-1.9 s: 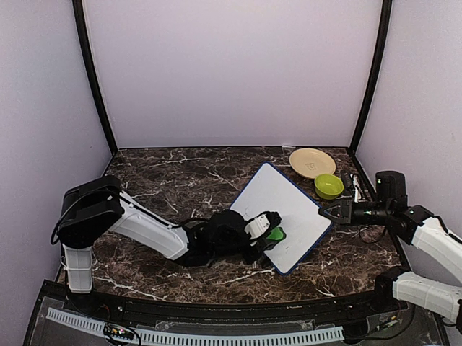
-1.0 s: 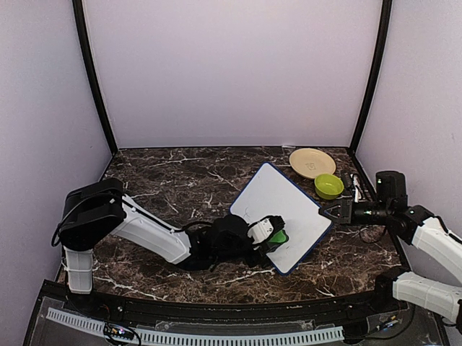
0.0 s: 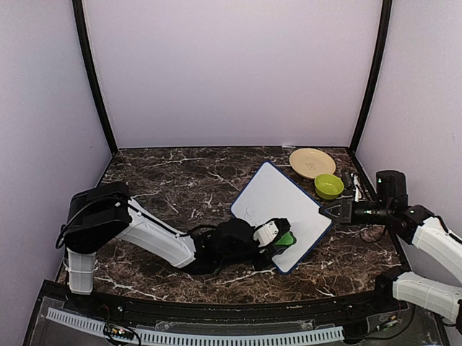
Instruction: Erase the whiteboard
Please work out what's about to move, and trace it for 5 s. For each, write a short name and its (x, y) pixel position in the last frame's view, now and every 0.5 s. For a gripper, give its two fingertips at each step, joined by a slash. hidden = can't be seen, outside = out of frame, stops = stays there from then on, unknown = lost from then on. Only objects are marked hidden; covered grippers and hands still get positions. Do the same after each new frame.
green bone-shaped eraser: (284, 241) (257, 226) (270, 231) (255, 213) (246, 210) (262, 218) (254, 211) (244, 202) (251, 201) (249, 203) (264, 220)
robot's left gripper: (281, 239)/(285, 246) (255, 227)/(259, 232) (267, 229)/(270, 235) (251, 212)/(255, 217) (243, 211)/(247, 214) (261, 219)/(264, 224) (238, 205)/(242, 209) (249, 204)/(253, 208) (247, 201)/(251, 205) (248, 203)/(253, 207) (259, 220)/(263, 225)

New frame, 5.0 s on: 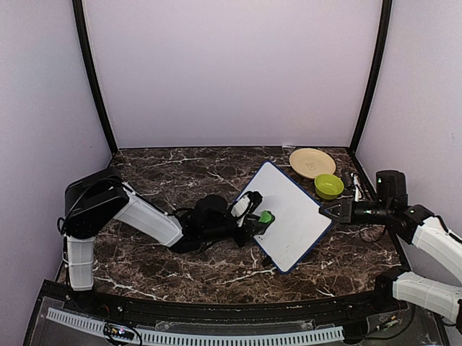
green bone-shaped eraser: (264, 220) (261, 221) (278, 243) (268, 232) (254, 215) (265, 216) (260, 201) (264, 193) (287, 220) (296, 240) (316, 224)
robot's left gripper: (261, 220)/(265, 225) (259, 224)/(263, 229) (275, 243)/(279, 249) (253, 218)/(257, 223) (252, 216)/(256, 221) (279, 232)/(282, 238) (257, 201)/(261, 206) (259, 180)/(263, 184) (285, 224)/(288, 230) (288, 240)/(290, 247) (308, 217)/(311, 224)

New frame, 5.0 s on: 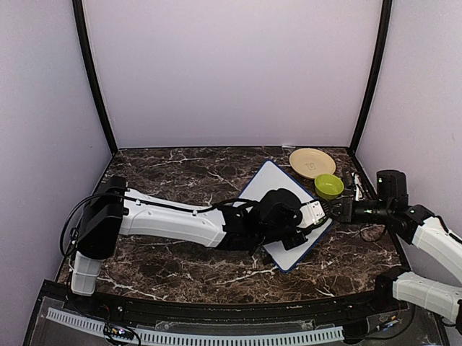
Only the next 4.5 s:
green bone-shaped eraser: (316, 223) (301, 241) (275, 237) (242, 231) (209, 224) (199, 227) (201, 235) (203, 239) stops
robot's left gripper: (308, 217)/(311, 224) (295, 236)/(298, 243) (270, 234)/(273, 240) (242, 200)/(247, 205) (204, 223)/(209, 225) (194, 229)/(199, 231) (185, 230)/(208, 236) (165, 195)/(188, 193) (127, 191)/(147, 180) unknown
robot's right gripper: (321, 210)/(322, 210) (321, 210)/(321, 210) (321, 209)/(321, 210) (319, 211)/(323, 212) (317, 202)/(326, 204) (317, 196)/(329, 199) (316, 191)/(329, 194) (325, 172)/(338, 179) (333, 171)/(346, 181) unknown

